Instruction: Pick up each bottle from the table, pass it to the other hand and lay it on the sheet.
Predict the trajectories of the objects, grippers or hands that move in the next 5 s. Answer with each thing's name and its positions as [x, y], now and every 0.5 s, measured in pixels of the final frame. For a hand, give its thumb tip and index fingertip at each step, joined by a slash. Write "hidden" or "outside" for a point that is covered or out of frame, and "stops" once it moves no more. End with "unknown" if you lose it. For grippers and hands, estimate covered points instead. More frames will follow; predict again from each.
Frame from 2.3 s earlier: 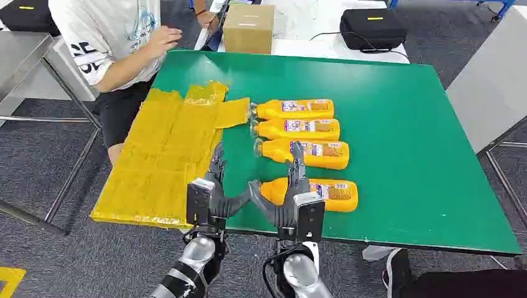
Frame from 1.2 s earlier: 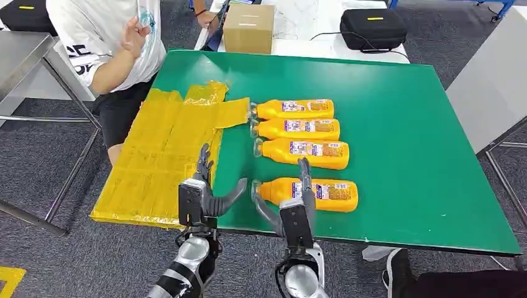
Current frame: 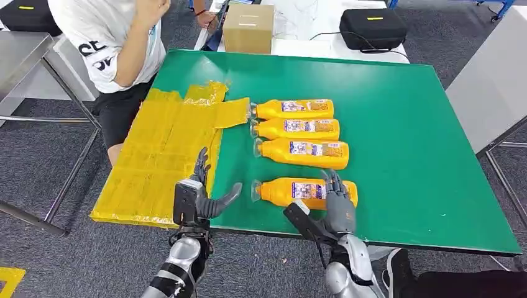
orange detergent bottle: [308, 193] [310, 189] [312, 189] [311, 184] [288, 175] [267, 160] [253, 151] [235, 150] [223, 154] [201, 145] [190, 142]
left robot hand: [240, 184]/[204, 147] [236, 184]/[203, 150] [234, 185]/[202, 151] [234, 186]/[202, 151] [233, 182]/[200, 148] [239, 176]/[210, 139] [245, 173]/[215, 138] [245, 175]/[213, 143] [237, 180]/[216, 151] [221, 161]/[189, 141] [204, 158]/[184, 131]
right robot hand: [295, 202]/[324, 170] [296, 201]/[323, 168] [301, 200]/[324, 166] [306, 197]/[322, 169] [294, 196]/[306, 167] [277, 186]/[292, 157] [261, 178]/[276, 149] [245, 177]/[256, 147] [231, 183]/[242, 152] [240, 175]/[270, 136] [256, 166]/[295, 125]
human hand on the left: [165, 4]/[169, 2] [165, 20]/[170, 25] [162, 29]/[169, 32] [155, 25]/[161, 29] [154, 24]/[160, 29] [154, 30]/[160, 36] [149, 61]/[150, 70] [143, 95]/[139, 107] [146, 86]/[143, 95] [143, 81]/[143, 88] [142, 78]/[143, 85]
human hand on the right: [215, 15]/[216, 26] [216, 15]/[217, 26] [212, 7]/[221, 7] [167, 31]/[167, 38] [146, 44]/[142, 54] [146, 50]/[141, 59] [156, 52]/[152, 61] [169, 50]/[166, 59] stops

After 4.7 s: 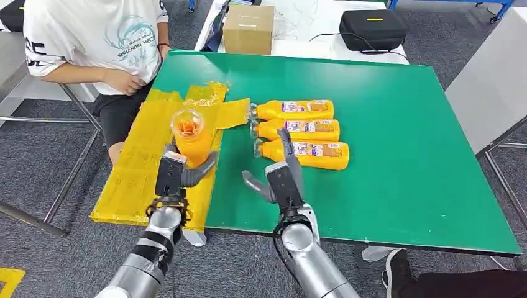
orange detergent bottle: [192, 142] [189, 142] [179, 170] [176, 171] [175, 171] [175, 171] [175, 171] [175, 168] [167, 128] [180, 87] [184, 88]
orange detergent bottle: [304, 152] [304, 152] [304, 152] [304, 152] [307, 155] [307, 183] [306, 190] [306, 189] [307, 186] [313, 183] [315, 180]
left robot hand: [215, 154]/[178, 137] [196, 161]/[189, 126] [192, 189]/[196, 156] [191, 186]/[188, 148] [192, 184]/[177, 140] [196, 169]/[171, 128] [219, 167]/[195, 132] [225, 170]/[204, 135] [226, 174]/[207, 136] [226, 174]/[209, 135] [229, 172]/[214, 133]
right robot hand: [244, 172]/[282, 129] [264, 162]/[304, 122] [263, 161]/[302, 119] [261, 162]/[299, 120] [259, 165]/[295, 121] [261, 173]/[296, 130] [266, 184]/[300, 142] [279, 189]/[304, 152] [290, 191]/[307, 156] [302, 192]/[305, 159] [309, 189]/[302, 161]
human hand on the left: [142, 79]/[142, 86] [142, 77]/[143, 84] [138, 67]/[138, 72] [212, 104]/[219, 114] [268, 139]/[276, 153] [267, 174]/[274, 192] [252, 142]/[261, 156] [190, 140]/[192, 156] [138, 111]/[134, 129] [150, 77]/[147, 89] [151, 86]/[148, 99]
human hand on the right: [168, 50]/[166, 60] [168, 52]/[166, 61] [166, 54]/[163, 63] outside outside outside outside outside [172, 49]/[168, 58] [171, 50]/[167, 59] [178, 44]/[176, 52]

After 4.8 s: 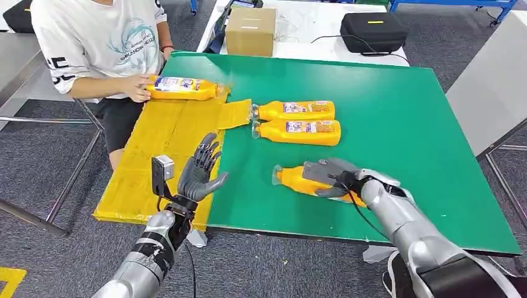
orange detergent bottle: [322, 184] [303, 176] [285, 168] [266, 161] [248, 160] [230, 159] [226, 161] [205, 149] [187, 151] [172, 158] [162, 162]
orange detergent bottle: [299, 130] [299, 130] [299, 130] [299, 130] [299, 130] [299, 130] [299, 130] [299, 130] [304, 145] [311, 163] [305, 184]
left robot hand: [227, 173]/[212, 133] [231, 172]/[215, 133] [234, 171]/[218, 132] [237, 170]/[220, 133] [236, 171]/[218, 139] [235, 173]/[216, 145] [233, 172]/[214, 147] [217, 150]/[187, 136] [202, 156]/[185, 139] [188, 170]/[191, 145] [183, 173]/[182, 137]
right robot hand: [316, 193]/[306, 164] [297, 184]/[296, 156] [279, 175]/[285, 148] [261, 169]/[273, 142] [247, 172]/[256, 142] [233, 176]/[239, 142] [227, 180]/[234, 144] [232, 169]/[263, 125] [239, 164]/[276, 117] [246, 162]/[283, 113] [245, 162]/[281, 112]
human hand on the left: [155, 77]/[152, 89] [145, 99]/[141, 113] [135, 121]/[129, 138] [128, 138]/[120, 157] [128, 137]/[121, 156] [128, 136]/[121, 156] [128, 136]/[122, 155] [133, 122]/[126, 140] [188, 131]/[185, 147] [255, 148]/[256, 161] [274, 168]/[279, 189]
human hand on the right: [173, 51]/[169, 60] [186, 33]/[186, 40] [199, 15]/[204, 19] [211, 2]/[218, 4] [215, 7]/[220, 11] [220, 11]/[222, 18] stops

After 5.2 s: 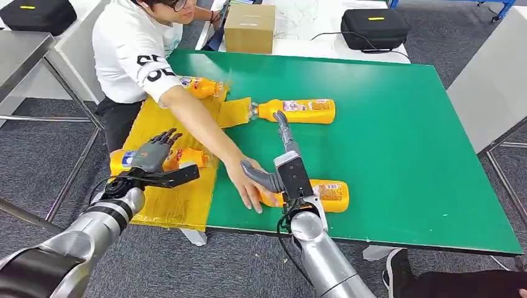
orange detergent bottle: [160, 162] [158, 163] [158, 155] [161, 114] [169, 111] [177, 108] [176, 107] stops
orange detergent bottle: [299, 193] [299, 193] [299, 193] [301, 192] [313, 188] [325, 184] [333, 176] [342, 165] [269, 142] [245, 136] [228, 138]
left robot hand: [183, 170]/[175, 129] [188, 168]/[167, 122] [189, 164]/[163, 120] [194, 159]/[164, 120] [201, 157]/[175, 116] [208, 154]/[185, 113] [211, 153]/[188, 113] [212, 151]/[189, 113] [234, 156]/[213, 114] [251, 165]/[226, 130] [244, 166]/[221, 138]
right robot hand: [242, 162]/[278, 112] [245, 163]/[280, 119] [259, 173]/[291, 132] [290, 189]/[313, 156] [312, 195]/[324, 161] [334, 201]/[335, 166] [344, 196]/[347, 163] [350, 189]/[359, 157] [269, 174]/[287, 140] [249, 175]/[265, 134] [231, 180]/[249, 138]
human hand on the left: [268, 178]/[276, 204] [152, 35]/[159, 46] [136, 133]/[124, 155] [136, 101]/[130, 119] [135, 119]/[127, 137] [134, 138]/[124, 154] [131, 141]/[122, 157] [128, 140]/[119, 156] [130, 140]/[121, 156] [130, 140]/[121, 156] [135, 118]/[130, 135]

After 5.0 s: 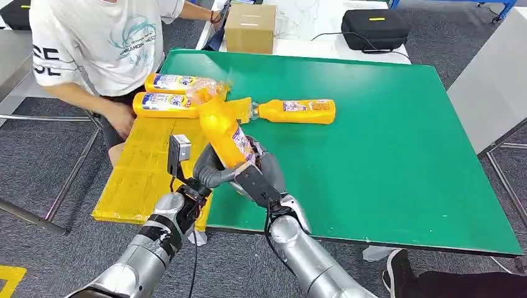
orange detergent bottle: [228, 138] [223, 144] [220, 146] [189, 135] [166, 134] [156, 151] [161, 167] [167, 170] [169, 165] [168, 176] [168, 178]
orange detergent bottle: [295, 111] [295, 111] [301, 162] [296, 187] [294, 190] [294, 190] [294, 190] [294, 190] [294, 190] [294, 190] [296, 183]
left robot hand: [244, 166]/[221, 138] [237, 170]/[217, 144] [234, 169]/[214, 146] [209, 151]/[176, 132] [180, 151]/[159, 123] [169, 170]/[158, 133] [170, 183]/[172, 149] [179, 184]/[176, 137] [181, 172]/[160, 126] [188, 169]/[162, 125] [194, 168]/[169, 124]
right robot hand: [231, 180]/[249, 138] [226, 184]/[243, 143] [222, 191]/[243, 150] [242, 170]/[275, 124] [256, 160]/[294, 114] [263, 158]/[301, 112] [261, 159]/[298, 111] [256, 161]/[291, 113] [259, 162]/[291, 120] [270, 186]/[299, 145] [288, 193]/[308, 154]
human hand on the left: [135, 118]/[130, 135] [248, 103]/[261, 104] [277, 145]/[284, 157] [269, 170]/[273, 192] [211, 63]/[218, 78] [138, 2]/[143, 4] [116, 1]/[120, 0] [110, 2]/[114, 0] [113, 2]/[117, 0] stops

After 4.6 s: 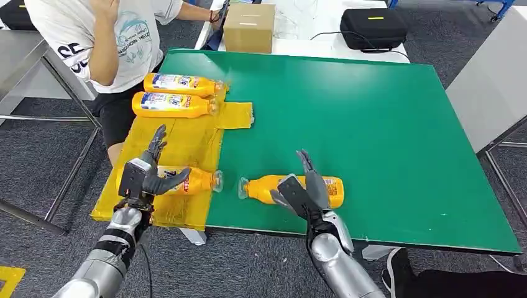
orange detergent bottle: [167, 179] [168, 178] [169, 176] [169, 175] [163, 158] [164, 122] stops
orange detergent bottle: [294, 190] [296, 181] [299, 172] [319, 177] [309, 156] [264, 146] [247, 140] [228, 144] [215, 148] [207, 149] [189, 138]
left robot hand: [189, 169]/[163, 126] [195, 167]/[171, 124] [200, 166]/[179, 122] [211, 161]/[193, 116] [213, 158]/[191, 115] [229, 159]/[209, 116] [238, 162]/[217, 125] [239, 164]/[212, 135] [232, 162]/[202, 137] [221, 157]/[192, 135] [204, 150]/[171, 123]
right robot hand: [273, 192]/[301, 151] [291, 193]/[310, 155] [310, 195]/[318, 159] [341, 198]/[329, 161] [322, 189]/[333, 156] [272, 184]/[287, 150] [254, 182]/[270, 145] [236, 184]/[250, 147] [226, 189]/[242, 147] [225, 193]/[246, 145] [240, 177]/[270, 133]
human hand on the left: [114, 2]/[119, 0] [116, 3]/[120, 2] [117, 4]/[121, 4] [138, 122]/[128, 142] [135, 137]/[126, 156] [125, 111]/[124, 130] [125, 131]/[123, 146] [132, 133]/[128, 143] stops

